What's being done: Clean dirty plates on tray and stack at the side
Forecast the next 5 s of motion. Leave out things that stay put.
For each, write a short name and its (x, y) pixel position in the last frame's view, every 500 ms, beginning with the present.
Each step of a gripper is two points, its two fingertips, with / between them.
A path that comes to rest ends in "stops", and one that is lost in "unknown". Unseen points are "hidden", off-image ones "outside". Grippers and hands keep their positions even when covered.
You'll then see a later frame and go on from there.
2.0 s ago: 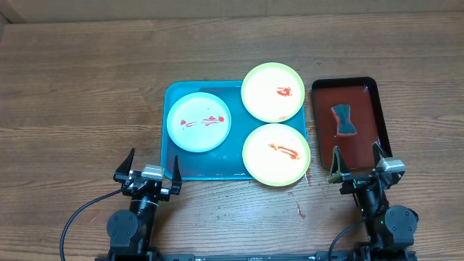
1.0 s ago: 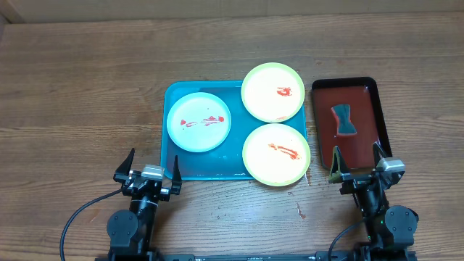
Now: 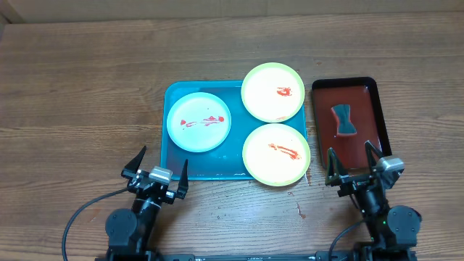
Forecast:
light blue plate: (199, 122) (199, 122) (199, 122) (199, 122) (199, 122) (199, 122) (210, 118) (215, 114) stops
robot's left gripper: (147, 147)/(185, 160) (149, 111)/(187, 130) (173, 80)/(198, 104) (179, 69)/(198, 91) (180, 82)/(196, 98) (184, 95)/(194, 103) (189, 106)/(189, 106) (188, 111)/(188, 111) stops
robot's right gripper: (328, 149)/(365, 143) (335, 123)/(373, 119) (328, 107)/(364, 111) (322, 106)/(355, 112) (321, 108)/(353, 113) (321, 108)/(353, 113) (327, 108)/(353, 114) (334, 115)/(358, 122) (335, 117)/(347, 118) (339, 124)/(347, 124) (344, 132)/(344, 132)

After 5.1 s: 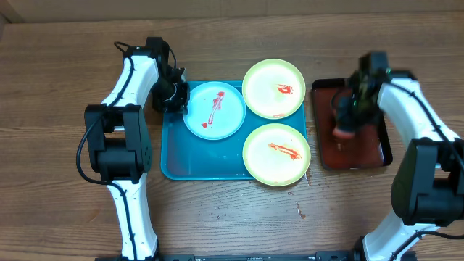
dark green and red sponge: (344, 122) (294, 81) (223, 102) (208, 105) (208, 115) (209, 116) (206, 105) (196, 100) (207, 107) (205, 110) (204, 113)
robot's left gripper: (185, 112)/(185, 112) (184, 117)/(184, 117) (188, 118)/(188, 118) (190, 115)/(191, 115) (191, 114)/(191, 114) (174, 117)/(174, 117) (178, 119)/(178, 119) stops
robot's right gripper: (342, 122)/(343, 122) (278, 77)/(278, 77) (223, 100)/(223, 100) (206, 109)/(206, 109) (205, 115)/(205, 115) (223, 118)/(223, 118) (206, 104)/(206, 104) (198, 99)/(198, 99) (209, 103)/(209, 103) (204, 108)/(204, 108) (209, 107)/(209, 107)

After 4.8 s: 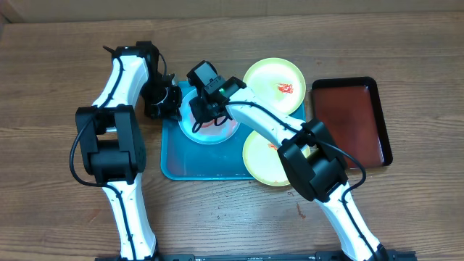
dark green and red sponge: (204, 113) hidden (210, 113) (211, 117) (220, 105) (220, 109) (211, 116) (226, 105) (222, 103) (215, 111) (218, 119)
robot's right gripper: (203, 111)/(203, 111) (224, 98)/(224, 98) (218, 106)/(219, 106) (213, 129)/(213, 129) (219, 100)/(219, 100) (218, 108)/(218, 108) (205, 132)/(205, 132) (230, 100)/(230, 100) (221, 105)/(221, 105) (207, 112)/(207, 112) (218, 133)/(218, 133)

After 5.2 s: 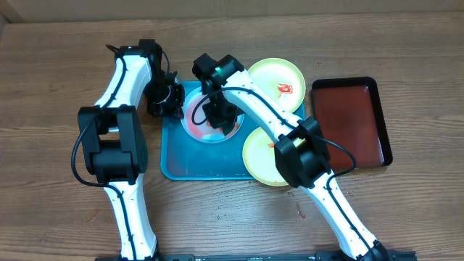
light blue plate: (212, 114) (208, 105) (207, 110) (208, 120) (212, 116) (215, 111) (216, 111) (211, 115) (208, 114) (207, 116) (207, 111)
dark green and red sponge: (222, 120) (219, 106) (211, 106) (209, 122) (215, 118) (221, 115) (224, 114) (222, 114) (218, 102) (205, 123) (217, 118)
robot's right gripper: (226, 124)/(226, 124) (220, 102)/(220, 102) (203, 108)/(203, 108) (214, 128)/(214, 128) (226, 115)/(226, 115) (225, 112)/(225, 112) (220, 121)/(221, 121) (231, 108)/(231, 108) (216, 101)/(216, 101) (199, 138)/(199, 138) (224, 123)/(224, 123)

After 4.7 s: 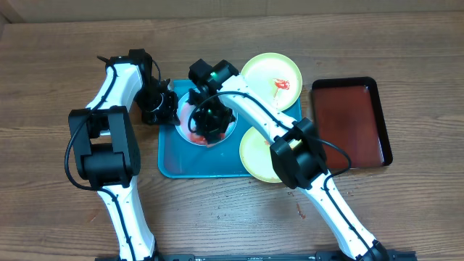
light blue plate: (206, 116) (207, 107) (206, 112) (198, 111) (183, 92) (187, 102) (190, 104) stops
dark green and red sponge: (207, 131) (225, 106) (208, 104) (197, 114) (181, 101) (186, 110) (189, 111) (192, 113) (194, 113) (194, 113) (209, 103)
robot's left gripper: (178, 123)/(178, 123) (180, 120)/(180, 120) (177, 121)/(177, 121) (171, 117)/(171, 117) (150, 94)/(150, 94) (156, 103)/(156, 103) (163, 106)/(163, 106) stops
robot's right gripper: (210, 137)/(210, 137) (226, 105)/(226, 105) (205, 107)/(208, 106) (211, 111)/(212, 111) (238, 58)/(247, 55) (232, 80)/(244, 77) (202, 111)/(212, 104) (200, 114)/(209, 106) (197, 121)/(208, 111) (196, 127)/(208, 114) (201, 120)/(202, 120)

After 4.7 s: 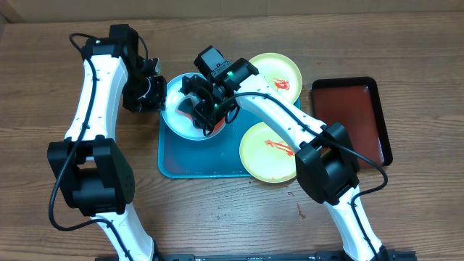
light blue plate: (194, 107) (191, 104) (188, 102) (184, 99) (188, 81) (189, 69) (186, 75) (180, 92) (128, 86) (111, 106) (118, 120)
dark green and red sponge: (194, 113) (219, 96) (244, 79) (269, 62) (273, 62) stops
robot's left gripper: (164, 108)/(164, 108) (164, 108)/(164, 108) (164, 105)/(164, 105) (154, 100)/(154, 100) (159, 75)/(159, 75) (162, 67)/(162, 68) (159, 74)/(160, 74) (155, 93)/(155, 93) (97, 100)/(97, 100) (86, 131)/(86, 131) (95, 148)/(99, 143)
robot's right gripper: (198, 124)/(205, 116) (202, 121)/(203, 121) (224, 93)/(224, 92) (271, 75)/(271, 75) (273, 74)/(273, 74) (278, 74)/(278, 74) stops

